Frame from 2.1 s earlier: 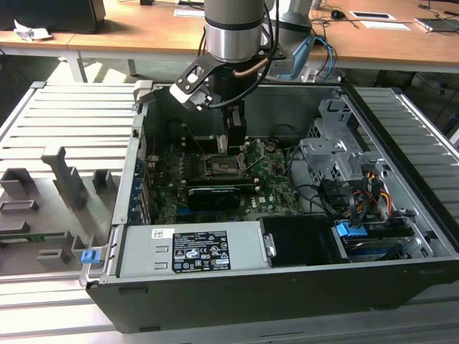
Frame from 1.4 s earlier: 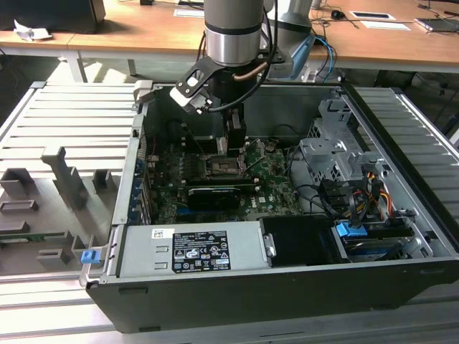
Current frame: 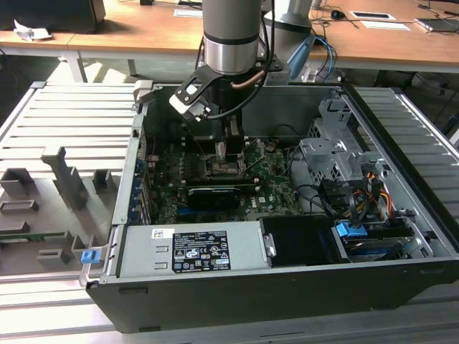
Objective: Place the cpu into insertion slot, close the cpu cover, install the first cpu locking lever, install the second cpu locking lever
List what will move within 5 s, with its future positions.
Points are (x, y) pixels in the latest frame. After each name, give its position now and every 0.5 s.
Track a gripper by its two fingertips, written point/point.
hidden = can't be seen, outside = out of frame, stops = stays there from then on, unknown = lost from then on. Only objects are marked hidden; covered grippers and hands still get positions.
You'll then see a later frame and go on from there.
square silver CPU: (228, 150) (228, 153) (227, 154) (227, 156) (227, 157) (227, 158) (226, 159) (226, 161) stops
gripper: (231, 164)/(228, 147) (231, 167)/(228, 150) (230, 167)/(228, 151) (230, 168)/(228, 152) (230, 169)/(227, 153) (230, 170)/(227, 154) (230, 172)/(227, 155) (229, 173)/(227, 157) stops

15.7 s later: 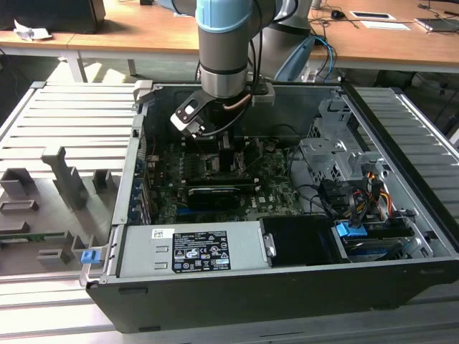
gripper: (225, 173)/(223, 155) (224, 170)/(223, 157) (224, 165)/(223, 161) (224, 162)/(224, 162) (224, 161)/(224, 161) (224, 161)/(224, 161) (224, 161)/(224, 160) (227, 159)/(227, 159) (227, 158)/(227, 157) stops

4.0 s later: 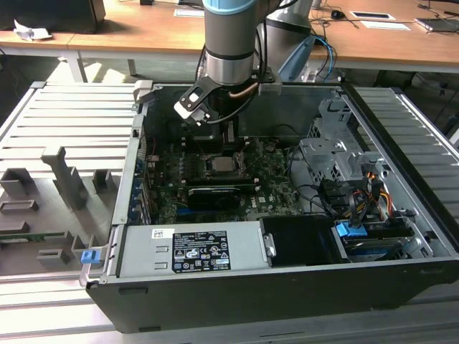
gripper: (227, 158)/(227, 157) (227, 157)/(227, 157) (228, 155)/(227, 155) (228, 153)/(228, 153) (228, 151)/(228, 151) (228, 149)/(228, 149) (228, 148)/(228, 147) (228, 144)/(228, 144) (231, 143)/(231, 143) (236, 143)/(236, 143) (238, 143)/(238, 143)

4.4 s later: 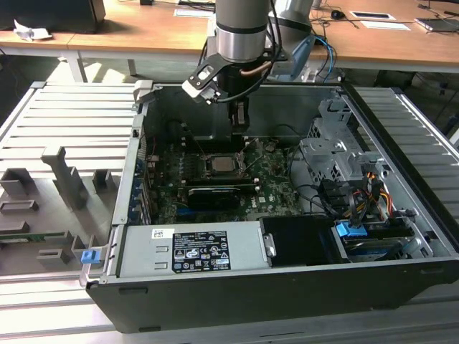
gripper: (235, 143)/(235, 143) (238, 143)/(238, 143) (241, 143)/(241, 143) (244, 143)/(244, 143) (247, 143)/(247, 143) (250, 143)/(249, 143) (254, 143)/(254, 142) (257, 142)/(257, 142) (260, 142)/(260, 142) (263, 142)/(263, 142) (266, 142)/(266, 142)

